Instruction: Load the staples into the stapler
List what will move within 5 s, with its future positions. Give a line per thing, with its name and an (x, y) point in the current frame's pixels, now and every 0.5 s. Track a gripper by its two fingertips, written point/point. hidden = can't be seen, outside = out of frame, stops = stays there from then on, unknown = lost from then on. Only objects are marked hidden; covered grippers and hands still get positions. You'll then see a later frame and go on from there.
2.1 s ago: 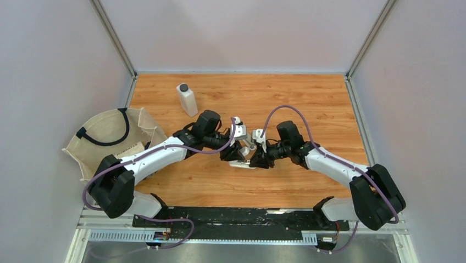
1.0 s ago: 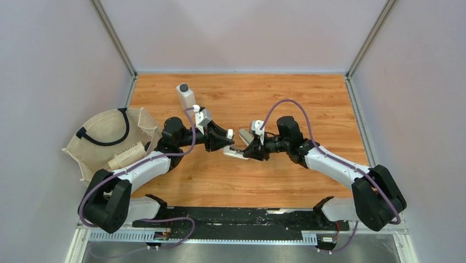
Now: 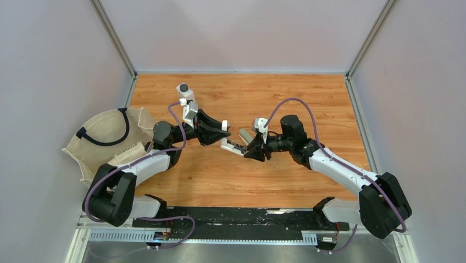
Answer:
white stapler: (230, 141) (232, 146) (233, 149) (235, 150) (235, 150) (235, 149) (235, 148) (237, 148) (236, 147) (226, 147) (225, 146)
robot's left gripper: (229, 126)/(230, 132) (233, 133)/(233, 139) (235, 137)/(235, 142) (236, 137)/(236, 142) (237, 137)/(236, 142) (237, 136)/(237, 141) (234, 133)/(234, 139) (233, 126)/(233, 139) (209, 110)/(214, 122) (178, 111)/(191, 122) (171, 121)/(186, 131)
robot's right gripper: (244, 156)/(244, 150) (245, 163)/(245, 151) (240, 157)/(241, 147) (236, 155)/(237, 146) (234, 155)/(234, 151) (234, 155)/(234, 152) (234, 153)/(234, 150) (235, 154)/(235, 150) (235, 153)/(236, 150) (225, 150)/(227, 147) (223, 150)/(226, 148)

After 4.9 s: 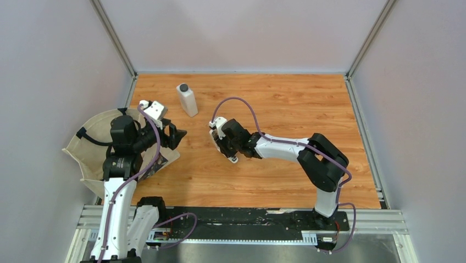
grey-green and white stapler: hidden hidden hidden (248, 139) (248, 139) (248, 139) (248, 139) (248, 139) (248, 140) (250, 143) (261, 143)
robot's left gripper: (171, 121)/(186, 131) (171, 121)/(186, 131) (172, 122)/(187, 132) (199, 117)/(207, 134) (251, 121)/(247, 138) (255, 132)/(247, 145) (255, 134)/(248, 143) (255, 135)/(248, 144) (253, 138)/(250, 143) (255, 140)/(253, 146) (264, 137)/(263, 144)
robot's right gripper: (223, 150)/(225, 148) (225, 150)/(228, 148) (223, 151)/(231, 144) (256, 109)/(267, 100) (308, 113)/(332, 107) (306, 115)/(330, 109) (305, 116)/(328, 110) (304, 116)/(327, 110) (304, 116)/(326, 110) (296, 124)/(315, 112) (283, 140)/(293, 126)

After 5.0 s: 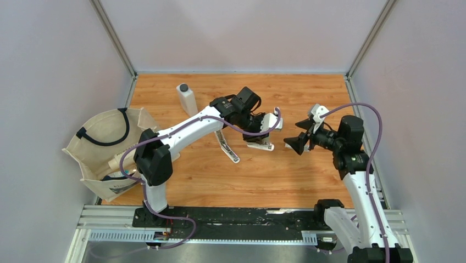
robot's left gripper: (264, 137)/(263, 144) (267, 139)/(267, 146) (268, 140)/(267, 147) (267, 142)/(267, 148) (267, 142)/(266, 148) (268, 140)/(268, 147) (271, 133)/(271, 139) (271, 126)/(272, 132) (271, 120)/(271, 126) (270, 125)/(271, 130) (272, 132)/(272, 137)
robot's right gripper: (284, 139)/(295, 124) (270, 152)/(274, 140) (269, 152)/(272, 142) (268, 154)/(272, 141) (268, 151)/(271, 143) (268, 152)/(269, 147) (268, 151)/(268, 148) (264, 149)/(265, 147) (261, 148)/(261, 145) (261, 151)/(263, 144) (261, 152)/(263, 141)

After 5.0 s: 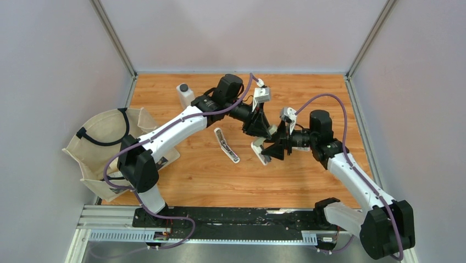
grey-green and white stapler: (264, 146) (264, 147) (264, 147) (265, 146) (265, 145) (265, 144) (266, 141) (265, 137) (253, 132) stops
robot's left gripper: (272, 132)/(272, 137) (273, 134)/(273, 139) (273, 134)/(273, 139) (274, 132)/(273, 138) (274, 132)/(273, 137) (273, 130)/(273, 139) (265, 123)/(266, 136) (216, 96)/(225, 108) (157, 117)/(174, 126) (154, 127)/(172, 135) (154, 126)/(172, 135)
robot's right gripper: (261, 152)/(263, 141) (260, 153)/(261, 144) (260, 152)/(260, 145) (260, 150)/(260, 147) (260, 149)/(260, 146) (260, 148)/(260, 145) (261, 144)/(262, 141) (261, 139)/(263, 137) (250, 131)/(253, 129) (250, 137)/(253, 135) (249, 138)/(252, 136)

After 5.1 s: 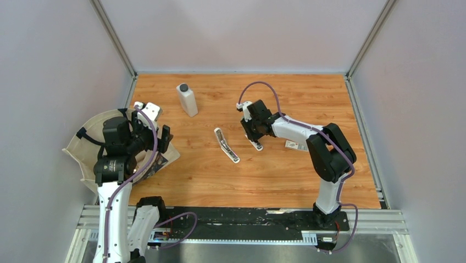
robot's right gripper: (249, 138)/(252, 136) (249, 138)/(253, 136) (247, 138)/(255, 132) (280, 126)/(290, 121) (303, 148)/(313, 147) (307, 154)/(316, 153) (308, 141)/(317, 140) (303, 136)/(309, 134) (300, 140)/(305, 138) (299, 143)/(304, 141) (297, 146)/(305, 142)

